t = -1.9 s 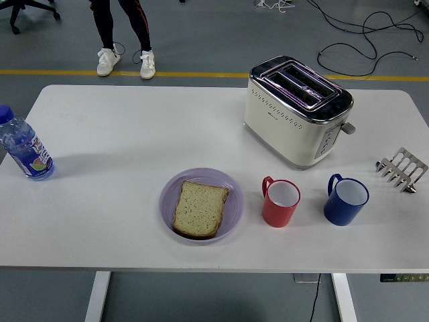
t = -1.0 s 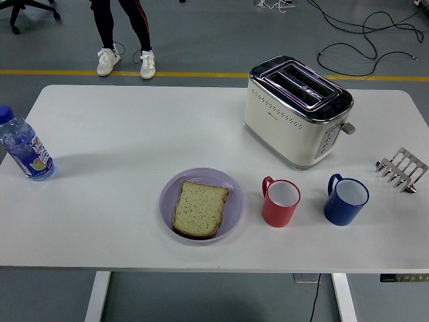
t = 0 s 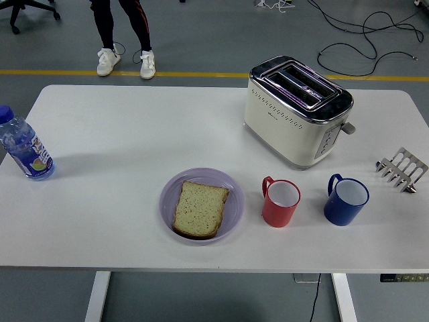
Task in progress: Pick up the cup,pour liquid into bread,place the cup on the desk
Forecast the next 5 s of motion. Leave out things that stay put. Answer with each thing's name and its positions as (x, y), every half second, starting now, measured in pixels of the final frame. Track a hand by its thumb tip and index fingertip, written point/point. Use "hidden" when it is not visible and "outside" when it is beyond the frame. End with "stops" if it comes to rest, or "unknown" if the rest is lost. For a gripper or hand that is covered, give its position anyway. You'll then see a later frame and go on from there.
robot hand: outside outside outside (386, 176)/(422, 162) (351, 197)/(397, 159) (335, 203)/(377, 165) (334, 206)/(375, 173) (330, 200)/(371, 172) (328, 199)/(370, 174) (328, 200)/(365, 177) (329, 199)/(361, 182)

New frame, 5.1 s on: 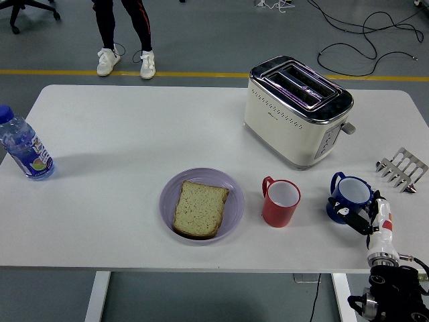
blue mug: (349, 199) (358, 185) (351, 146) (306, 132) (249, 136) (228, 133) (237, 146) (237, 148) (233, 142) (260, 129) (314, 122)
robot hand: (330, 199)/(360, 183) (343, 180)/(375, 170) (331, 146)/(360, 124) (286, 140)/(308, 106) (232, 154)/(242, 113) (219, 155)/(214, 117) (232, 165)/(216, 135) (233, 167)/(214, 140) (225, 161)/(214, 127) (244, 145)/(253, 103) (294, 128)/(319, 93)

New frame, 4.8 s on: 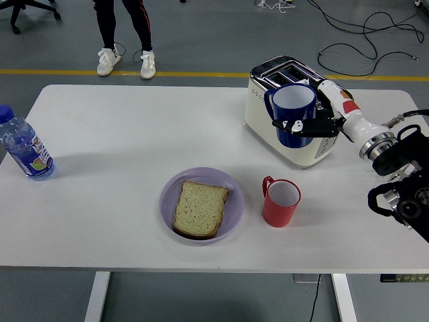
blue mug: (293, 115) (345, 132) (362, 167) (359, 181) (358, 191) (358, 198) (358, 200) (361, 199) (363, 198) (361, 198) (360, 195)
robot hand: (273, 123)/(295, 85) (325, 137)/(354, 106) (342, 172)/(371, 144) (339, 186)/(367, 159) (339, 195)/(366, 171) (339, 202)/(366, 179) (338, 205)/(365, 179) (341, 204)/(367, 174) (343, 202)/(369, 166) (342, 202)/(371, 164) (347, 206)/(371, 160)

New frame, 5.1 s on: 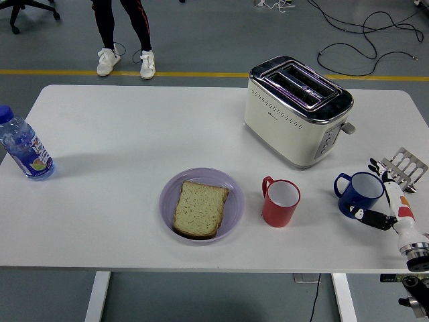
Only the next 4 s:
robot hand: (348, 207)/(371, 160) (345, 185)/(376, 136) (363, 146)/(403, 97) (413, 116)/(425, 78) (421, 122)/(428, 82) (421, 123)/(428, 82) (423, 119)/(428, 79) (425, 114)/(428, 75) (427, 114)/(428, 75)

